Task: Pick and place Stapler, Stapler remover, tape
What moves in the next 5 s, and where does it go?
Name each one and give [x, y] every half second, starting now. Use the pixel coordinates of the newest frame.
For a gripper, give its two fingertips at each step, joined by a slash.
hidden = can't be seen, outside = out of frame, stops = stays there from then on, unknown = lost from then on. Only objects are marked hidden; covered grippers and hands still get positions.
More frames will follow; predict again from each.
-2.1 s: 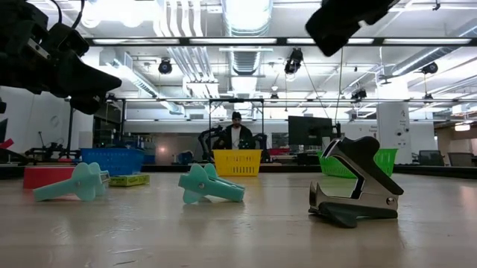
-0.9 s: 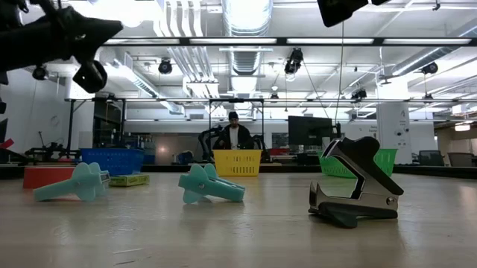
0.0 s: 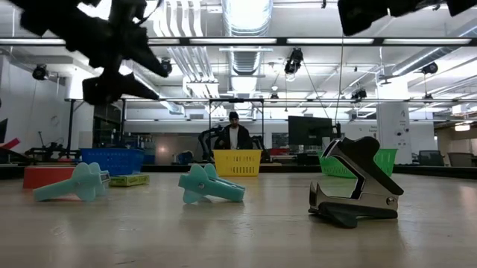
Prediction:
small green staple box: [129, 180] [129, 180] [129, 180] [130, 180] [132, 180] [171, 159] [224, 117] [238, 146] hidden hidden hidden
robot's left gripper: [158, 95]/[167, 75] [137, 147]/[154, 142] [131, 177]/[149, 175] [130, 188]/[147, 189] [141, 183]/[149, 184] [180, 156]/[187, 157] [224, 114]/[232, 112] [236, 143]/[245, 141] [244, 153]/[252, 151] [242, 151]/[253, 150] [236, 134]/[249, 131]

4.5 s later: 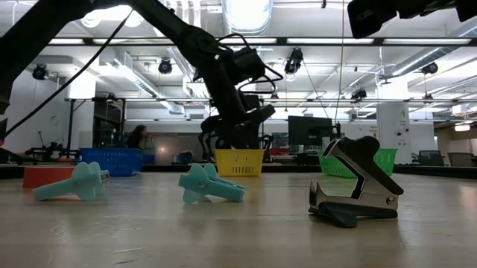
teal staple remover: [210, 185] [210, 185] [210, 185] [210, 185] [210, 185] [210, 185] [212, 184] [221, 184] [218, 182] stops
robot's left gripper: [242, 151]/[253, 150] [236, 134]/[249, 131] [230, 126]/[236, 117] [225, 125]/[223, 115] [215, 156]/[210, 144] [210, 172]/[205, 165] [212, 175]/[210, 171] [219, 170]/[219, 169] [219, 160]/[219, 159] [205, 92]/[206, 91] [212, 146]/[218, 139]

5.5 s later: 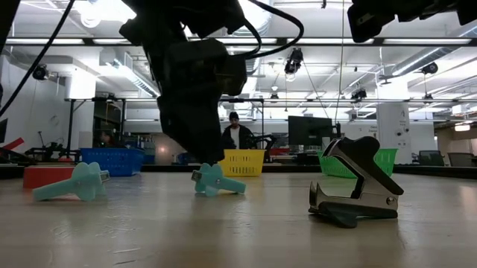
teal staple remover: [217, 181] [217, 181] [217, 181] [217, 181] [216, 182] [212, 181] [199, 176] [173, 124] [143, 112] [118, 135] [116, 147]
robot's left gripper: [213, 165]/[219, 155] [211, 165]/[215, 159] [209, 166]/[212, 162] [214, 165]/[216, 162] [210, 173]/[211, 171] [207, 170]/[207, 170] [197, 166]/[197, 166] [171, 110]/[171, 110] [149, 82]/[150, 82] [114, 123]/[115, 124] [123, 139]/[124, 139]

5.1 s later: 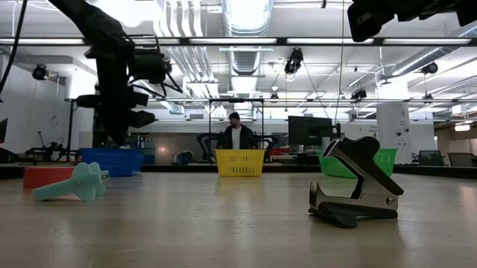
robot's left gripper: [120, 139]/[120, 139] [116, 144]/[116, 144] [116, 141]/[125, 144] [173, 121]/[182, 119] [227, 80]/[235, 65] [259, 127]/[270, 106] [310, 148]/[327, 117] [316, 151]/[336, 112] [315, 156]/[336, 119] [322, 165]/[342, 130] [333, 161]/[343, 143]

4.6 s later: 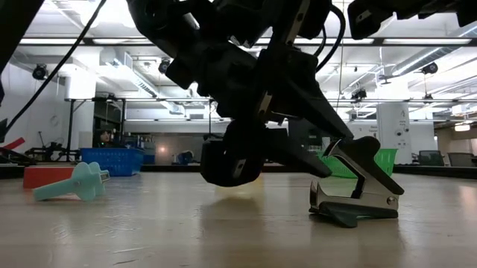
black metal staple remover: [356, 183] [365, 182] [368, 178] [302, 164] [195, 138] [135, 124] [123, 143] hidden hidden hidden hidden
robot's left gripper: [321, 166]/[340, 134] [337, 155]/[343, 143] [346, 140]/[347, 140] [300, 134]/[300, 134] [195, 112]/[195, 112] [138, 109]/[139, 109] [128, 135]/[129, 135] [131, 139]/[131, 139] [126, 142]/[128, 143] [145, 127]/[150, 129] [167, 113]/[171, 110]

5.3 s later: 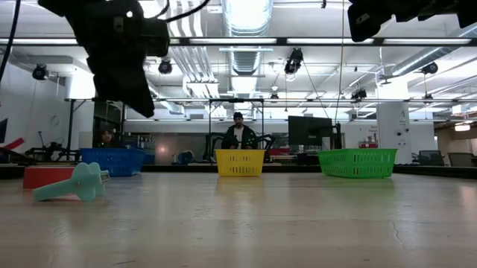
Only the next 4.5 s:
teal staple remover: [75, 183] [75, 183] [75, 183] [79, 183] [85, 182] [95, 181] [121, 173] [148, 147] [139, 102] [118, 133]
robot's left gripper: [152, 110]/[153, 104] [114, 125]/[112, 116] [109, 153]/[103, 139] [99, 175]/[93, 167] [101, 171]/[99, 167] [111, 166]/[111, 165] [132, 156]/[132, 156] [151, 132]/[151, 132] [135, 87]/[136, 87] [112, 118]/[112, 118]

